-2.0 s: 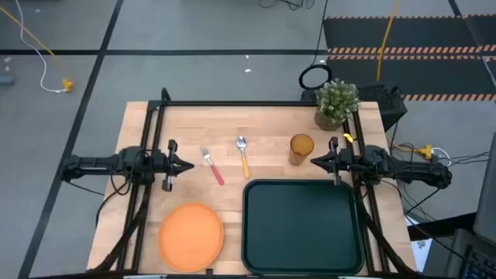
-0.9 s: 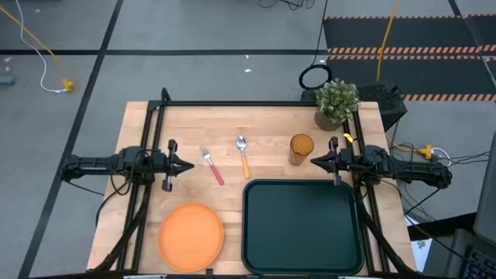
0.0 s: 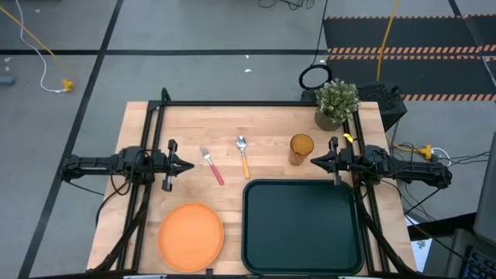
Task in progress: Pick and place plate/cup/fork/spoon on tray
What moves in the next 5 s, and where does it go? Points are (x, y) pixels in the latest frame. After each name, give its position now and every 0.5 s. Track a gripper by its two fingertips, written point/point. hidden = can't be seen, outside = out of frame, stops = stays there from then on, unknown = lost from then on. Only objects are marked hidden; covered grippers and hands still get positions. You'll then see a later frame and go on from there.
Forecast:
robot's right gripper: (309, 163)/(309, 163) (309, 161)/(309, 161) (310, 158)/(310, 158) (318, 154)/(318, 154) (316, 139)/(316, 139) (305, 139)/(306, 136) (304, 155)/(305, 145) (301, 162)/(302, 151) (301, 161)/(301, 150) (306, 162)/(306, 151) (307, 158)/(306, 155)

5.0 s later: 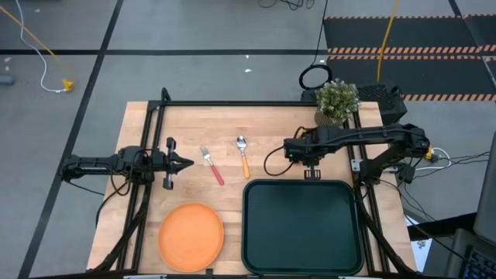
amber plastic cup: hidden (308, 165) hidden hidden hidden (343, 193) (343, 192) (343, 191) (343, 191) hidden hidden
robot's right gripper: (307, 158)/(306, 155) (313, 165)/(313, 165) (328, 191)/(328, 191) (341, 207)/(341, 207) (345, 204)/(345, 204) (347, 201)/(348, 201) (343, 199)/(343, 199) (347, 200)/(347, 199) (345, 197)/(348, 190) (342, 199)/(348, 188) (337, 193)/(343, 182)

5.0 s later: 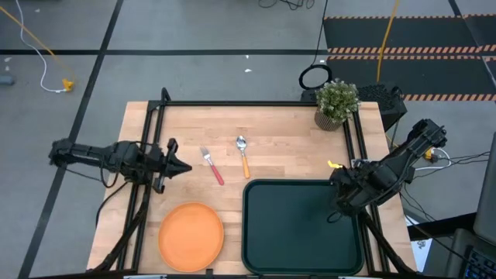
orange plate: (191, 237) (191, 237) (191, 237) (191, 237) (191, 237) (191, 237) (191, 237) (191, 237) (197, 239) (220, 235) (248, 219)
robot's left gripper: (193, 169)/(192, 170) (209, 204)/(208, 206) (206, 243)/(205, 245) (193, 269)/outside (184, 272)/outside (185, 271)/(184, 277) (184, 269)/(182, 277) (183, 265)/(182, 272) (186, 270)/(186, 271) (200, 264)/(200, 264) (227, 244)/(226, 244)
robot's right gripper: (336, 192)/(343, 181) (313, 184)/(319, 172) (289, 200)/(292, 185) (287, 203)/(289, 188) (276, 201)/(279, 186) (272, 199)/(275, 185) (273, 202)/(275, 188) (271, 203)/(273, 189) (271, 203)/(274, 189) (273, 206)/(275, 191) (289, 200)/(290, 183)

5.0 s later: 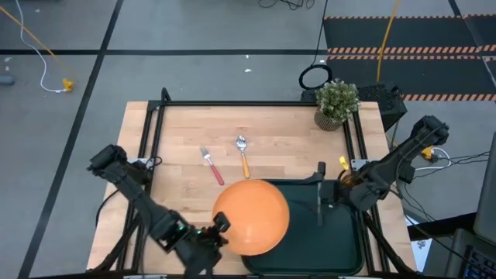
orange plate: (250, 218) (285, 216) (303, 225) (304, 223) (305, 219) (309, 218) (309, 218) (308, 219) (309, 219) (311, 220) (313, 221)
robot's left gripper: (229, 242)/(228, 242) (259, 235)/(259, 236) (275, 243)/(275, 244) (278, 238)/(278, 238) (282, 233)/(281, 234) (289, 231)/(284, 235) (282, 213)/(278, 220) (278, 209)/(275, 216) (276, 202)/(275, 205) (278, 209)/(278, 210) (274, 216)/(274, 217)
robot's right gripper: (290, 199)/(291, 183) (300, 191)/(301, 175) (306, 179)/(308, 162) stops

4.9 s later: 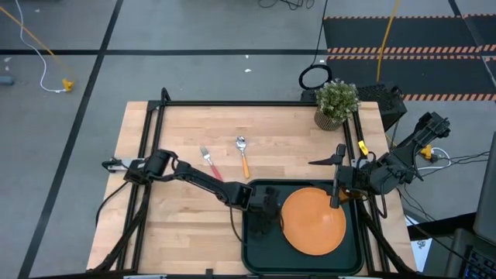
fork with pink handle: (212, 166) (212, 166) hidden hidden hidden (212, 166) (212, 166) (212, 166) (217, 165) (225, 164) (243, 173)
robot's left gripper: (277, 217)/(277, 217) (254, 180)/(255, 181) (216, 156)/(217, 157) (195, 163)/(204, 166) (196, 169)/(208, 172) (203, 160)/(215, 160) (205, 164)/(217, 163) (210, 163)/(219, 162) (216, 161)/(218, 161) (224, 161)/(226, 162) (243, 168)/(245, 168)
robot's right gripper: (307, 179)/(309, 163) (307, 179)/(309, 163) (302, 184)/(304, 169) (301, 182)/(304, 166) (298, 177)/(301, 162) stops

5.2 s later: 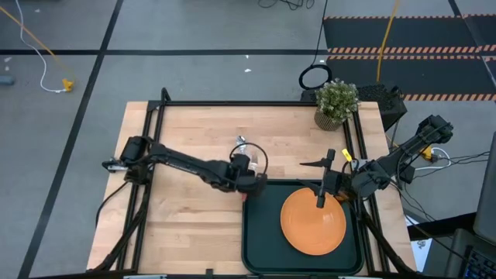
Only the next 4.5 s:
fork with pink handle: (250, 177) (265, 196) (267, 203) (268, 208) (270, 213) (270, 215) stops
robot's left gripper: (250, 172)/(252, 173) (265, 192)/(267, 193) (276, 209)/(278, 210) (277, 210)/(278, 210) (273, 210)/(275, 210) (273, 214)/(275, 214) (269, 214)/(271, 214) (269, 212)/(273, 213) (269, 207)/(272, 210) (264, 231)/(265, 235)
robot's right gripper: (296, 178)/(299, 163) (298, 183)/(300, 168) (300, 187)/(302, 172) (302, 192)/(303, 177) (303, 194)/(304, 179) (303, 194)/(304, 179) (303, 194)/(304, 179) (303, 196)/(304, 180) (305, 199)/(305, 183) (306, 200)/(306, 184)

